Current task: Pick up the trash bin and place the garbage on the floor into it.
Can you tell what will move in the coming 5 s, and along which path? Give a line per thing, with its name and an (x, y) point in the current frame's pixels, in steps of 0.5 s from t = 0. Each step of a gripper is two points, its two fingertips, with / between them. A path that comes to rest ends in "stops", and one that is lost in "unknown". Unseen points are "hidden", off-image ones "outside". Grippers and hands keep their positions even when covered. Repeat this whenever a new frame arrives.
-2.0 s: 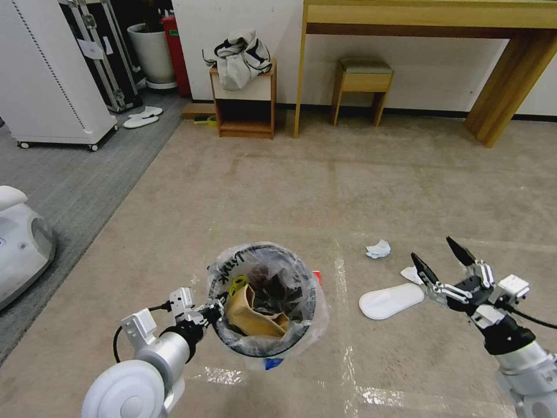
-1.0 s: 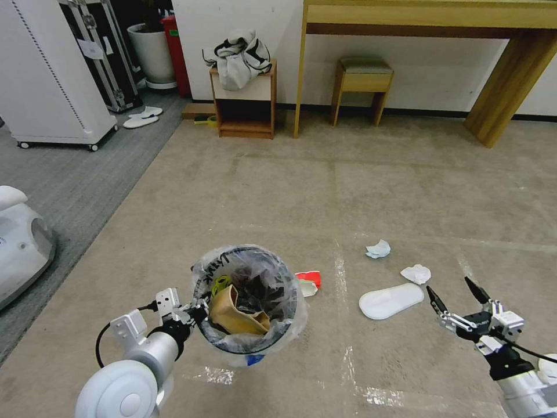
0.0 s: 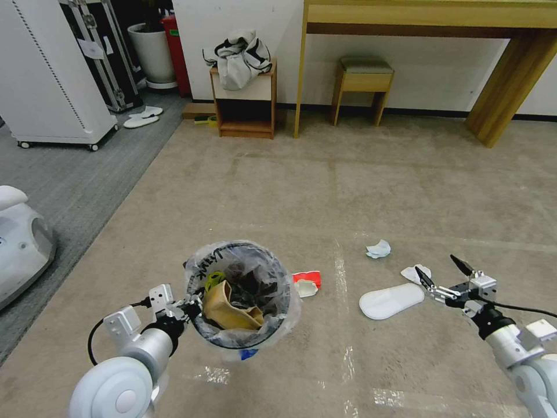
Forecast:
trash bin with plastic liner: (241, 299) (242, 299) (241, 299) (238, 298) (241, 300) (247, 302) (251, 303) (254, 306) (254, 307) (255, 305) (257, 302)
robot's left gripper: (200, 290)/(200, 289) (206, 291)/(207, 291) (199, 289)/(200, 288) (198, 289)/(199, 289) (202, 292)/(203, 292) (208, 293)/(209, 292) (211, 294)/(212, 293) (216, 297)/(217, 297) (215, 296)/(215, 296) (215, 293)/(215, 293) (218, 291)/(219, 291)
robot's right gripper: (456, 260)/(420, 271) (446, 260)/(412, 269) (442, 273)/(409, 281) (433, 278)/(401, 285) (409, 268)/(381, 276) (403, 271)/(379, 280) (403, 282)/(380, 291) (411, 291)/(388, 297) (402, 283)/(379, 288) (401, 297)/(378, 298) (407, 303)/(383, 304)

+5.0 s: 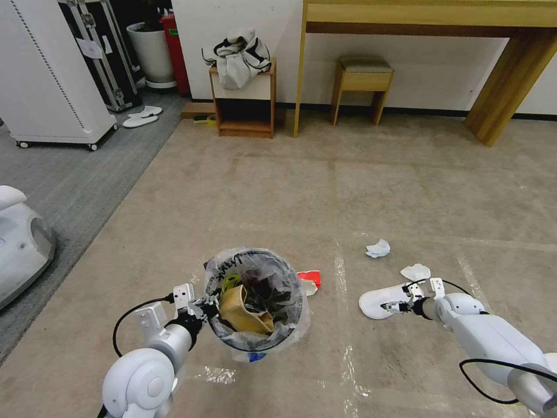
trash bin with plastic liner: (257, 302) (259, 303) (261, 304) (264, 306) (264, 306) (266, 307) (266, 309) (267, 312) (269, 314) (267, 317) (264, 316)
white slipper: (391, 301) (391, 301) (391, 301) (391, 301) (391, 301) (391, 299) (393, 295) (407, 288) (426, 270) (426, 225) (369, 215)
robot's left gripper: (218, 291)/(219, 291) (222, 291)/(223, 291) (224, 292)/(225, 292) (226, 293)/(226, 292) (226, 294)/(227, 294) (226, 294)/(227, 294) (228, 296)/(228, 296) (228, 298)/(229, 298) (229, 299)/(230, 299) (228, 303)/(229, 302) (221, 301)/(222, 301)
robot's right gripper: (407, 303)/(383, 304) (408, 301)/(383, 301) (401, 300)/(376, 301) (388, 300)/(364, 300) (386, 301)/(361, 300) (382, 302)/(365, 301) (381, 302)/(375, 302) (397, 295)/(397, 295) (415, 276)/(415, 276) (419, 235)/(419, 235) (363, 212)/(363, 212)

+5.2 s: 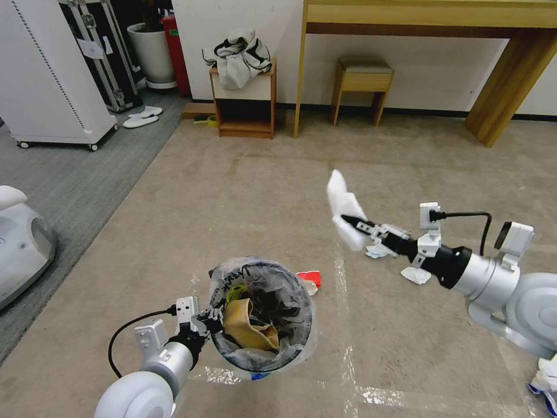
trash bin with plastic liner: (263, 316) (264, 314) (263, 311) (257, 307) (251, 303) (250, 303) (252, 303) (254, 301) (257, 301) (263, 304) (272, 307)
white slipper: (346, 211) (315, 243) (292, 286) (282, 299) (274, 312) (273, 321) (270, 325) (268, 326) (273, 317) (280, 301) (279, 302)
robot's left gripper: (223, 301)/(223, 301) (224, 299)/(225, 299) (223, 296)/(224, 296) (220, 294)/(221, 294) (212, 290)/(212, 290) (211, 291)/(212, 291) (212, 292)/(213, 292) (215, 287)/(216, 287) (217, 284)/(217, 284) (221, 287)/(222, 287) (229, 291)/(230, 291)
robot's right gripper: (347, 217)/(347, 217) (314, 252)/(314, 252) (295, 291)/(294, 291) (282, 313)/(281, 313) (277, 323)/(277, 323) (276, 330)/(276, 330) (271, 335)/(271, 335) (272, 337)/(272, 337) (277, 321)/(277, 322) (285, 302)/(285, 302) (281, 305)/(280, 305)

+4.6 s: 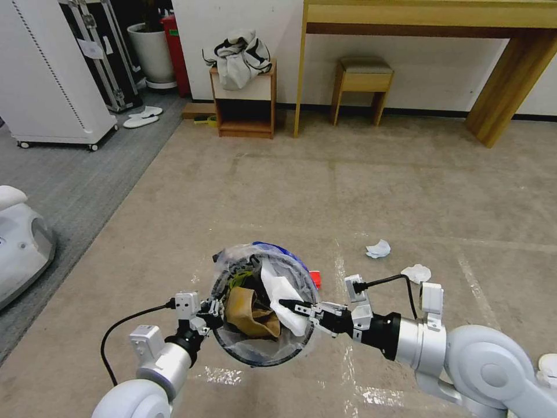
trash bin with plastic liner: (265, 305) (273, 307) (279, 309) (275, 309) (270, 309) (265, 309) (257, 306) (242, 301) (226, 296) stops
white slipper: (282, 298) (278, 303) (278, 307) (277, 314) (275, 320) (273, 327) (265, 322) (251, 316) (236, 311) stops
robot's left gripper: (224, 288)/(225, 288) (232, 292)/(233, 292) (236, 294)/(237, 294) (232, 293)/(233, 293) (223, 292)/(224, 292) (225, 296)/(226, 296) (223, 297)/(224, 296) (196, 289)/(197, 289) (186, 287)/(186, 287) stops
robot's right gripper: (285, 300)/(285, 300) (280, 306)/(279, 306) (283, 306)/(274, 308) (297, 300)/(277, 305) (301, 299)/(280, 307) (300, 298)/(279, 307) (304, 277)/(286, 287) (377, 228)/(351, 236) (403, 236)/(371, 245) (401, 245)/(368, 257) (396, 244)/(363, 258)

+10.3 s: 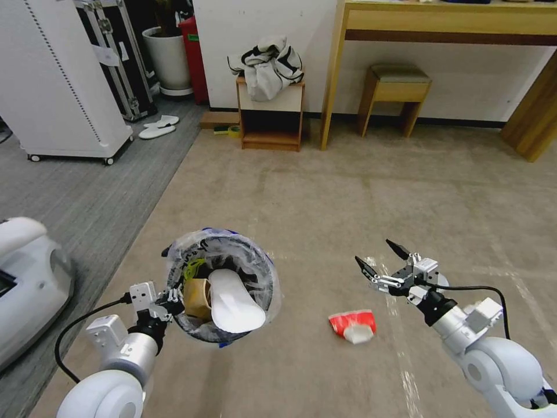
trash bin with plastic liner: (222, 286) (230, 293) (229, 292) (227, 288) (224, 284) (225, 284) (225, 284) (231, 288) (231, 286) (233, 287) (235, 288)
robot's left gripper: (180, 279)/(181, 279) (187, 284)/(188, 284) (188, 284)/(189, 284) (186, 279)/(187, 279) (182, 273)/(183, 272) (182, 272)/(183, 272) (186, 275)/(187, 275) (191, 278)/(191, 278) (191, 277)/(192, 277) (191, 278)/(192, 278) (196, 279)/(196, 279)
robot's right gripper: (389, 242)/(358, 259) (395, 247)/(363, 263) (403, 257)/(373, 273) (397, 256)/(371, 273) (369, 266)/(346, 280) (365, 283)/(346, 299) (389, 307)/(370, 324) (392, 316)/(373, 334) (379, 321)/(361, 338) (372, 327)/(354, 344) (374, 331)/(356, 348)

